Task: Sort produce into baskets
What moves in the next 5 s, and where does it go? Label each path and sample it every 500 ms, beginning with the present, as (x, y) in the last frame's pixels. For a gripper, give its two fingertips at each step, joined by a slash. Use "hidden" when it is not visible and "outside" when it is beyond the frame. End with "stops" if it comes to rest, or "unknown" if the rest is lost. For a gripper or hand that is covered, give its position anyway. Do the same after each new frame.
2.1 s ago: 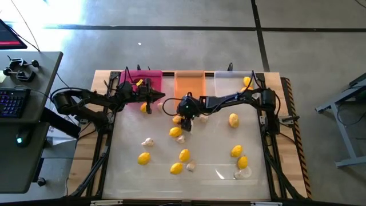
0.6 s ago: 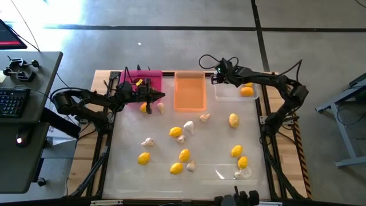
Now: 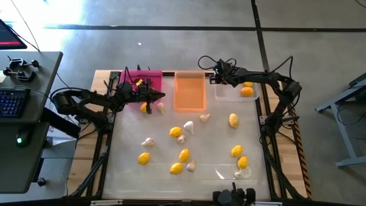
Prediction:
robot's left gripper: (165, 95)/(165, 95) (165, 95)/(165, 95) (165, 95)/(165, 95) (165, 94)/(165, 94) (165, 95)/(165, 95) (165, 95)/(165, 95) (165, 96)/(165, 96) (166, 107)/(165, 107) stops
robot's right gripper: (219, 79)/(224, 79) (217, 80)/(223, 79) (214, 76)/(222, 74) (210, 75)/(215, 72) (196, 102)/(196, 101) (189, 135)/(188, 132) (187, 156)/(183, 146) (188, 157)/(183, 148) (189, 159)/(183, 150) (183, 153)/(181, 148) (211, 103)/(214, 99)

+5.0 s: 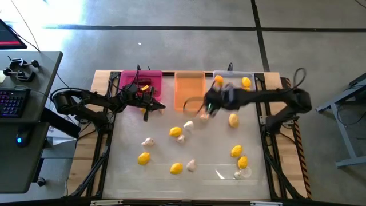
robot's right gripper: (214, 100)/(218, 96) (227, 83)/(232, 82) (228, 81)/(233, 81) (226, 83)/(230, 83) (224, 85)/(232, 84) (223, 79)/(232, 77) (224, 103)/(233, 99) (231, 142)/(240, 136) (236, 156)/(240, 146) (238, 156)/(236, 145) (237, 157)/(235, 147)

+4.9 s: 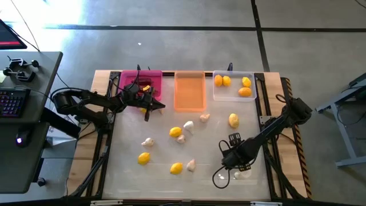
robot's left gripper: (165, 107)/(165, 107) (165, 107)/(165, 107) (166, 106)/(166, 106) (166, 106)/(166, 106) (166, 106)/(166, 106) (166, 106)/(166, 106) (166, 106)/(166, 107) (169, 113)/(169, 113) (153, 136)/(153, 137) (138, 151)/(139, 155) (139, 154)/(142, 162)
robot's right gripper: (238, 158)/(235, 147) (229, 151)/(229, 146) (230, 97)/(234, 95) (232, 83)/(236, 82) (233, 81)/(237, 80) (231, 77)/(240, 75) (224, 80)/(225, 79) (211, 88)/(211, 88) stops

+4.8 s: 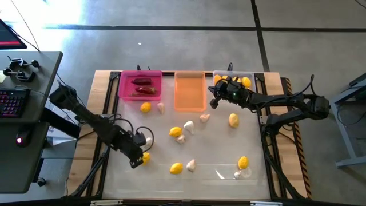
yellow lemon: (144, 158) (145, 158) (145, 157) (154, 149) (165, 135) (169, 130) (170, 131) (170, 131) (175, 127) hidden hidden
robot's left gripper: (138, 150)/(140, 157) (140, 154)/(144, 162) (142, 154)/(145, 162) (148, 148)/(148, 153) (168, 132)/(166, 135) (168, 129)/(167, 132) (168, 130)/(166, 133) (171, 131)/(169, 134) (172, 128)/(170, 132) (178, 114)/(175, 123) (180, 113)/(177, 122)
robot's right gripper: (208, 88)/(208, 88) (208, 88)/(209, 88) (208, 88)/(209, 88) (207, 90)/(208, 89) (196, 110)/(196, 109) (178, 127)/(177, 120) (172, 135)/(170, 125) (172, 136)/(169, 126) (172, 133)/(171, 126) (185, 109)/(187, 102) (213, 89)/(218, 84)

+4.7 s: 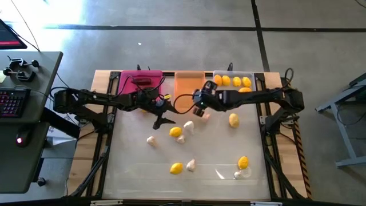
robot's left gripper: (178, 114)/(175, 123) (184, 111)/(181, 120) (188, 111)/(186, 119) (188, 110)/(186, 119) (188, 110)/(186, 119) (188, 110)/(186, 119) (188, 110)/(186, 119) (188, 110)/(186, 119) (187, 109)/(186, 117) (187, 111)/(186, 114) (186, 114)/(186, 114)
robot's right gripper: (196, 98)/(199, 93) (223, 87)/(227, 82) (231, 92)/(235, 88) (238, 94)/(242, 90) (247, 95)/(249, 89) (248, 97)/(250, 92) (250, 98)/(252, 90) (250, 99)/(252, 91) (246, 90)/(246, 90) (234, 101)/(234, 101) (231, 116)/(231, 115)

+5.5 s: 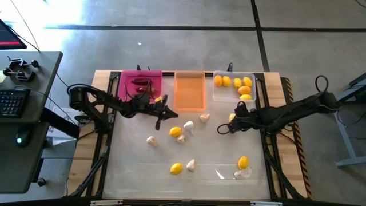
pale yellow lemon: (234, 120) (234, 119) (234, 119) hidden hidden hidden hidden hidden hidden (238, 93) (236, 93)
robot's right gripper: (232, 121)/(236, 118) (232, 122)/(239, 118) (232, 122)/(239, 118) (232, 122)/(238, 118) (230, 123)/(238, 117) (230, 126)/(232, 117) (226, 123)/(229, 116) (224, 87)/(230, 84) (232, 87)/(238, 87) (232, 89)/(239, 89) (230, 90)/(239, 90)

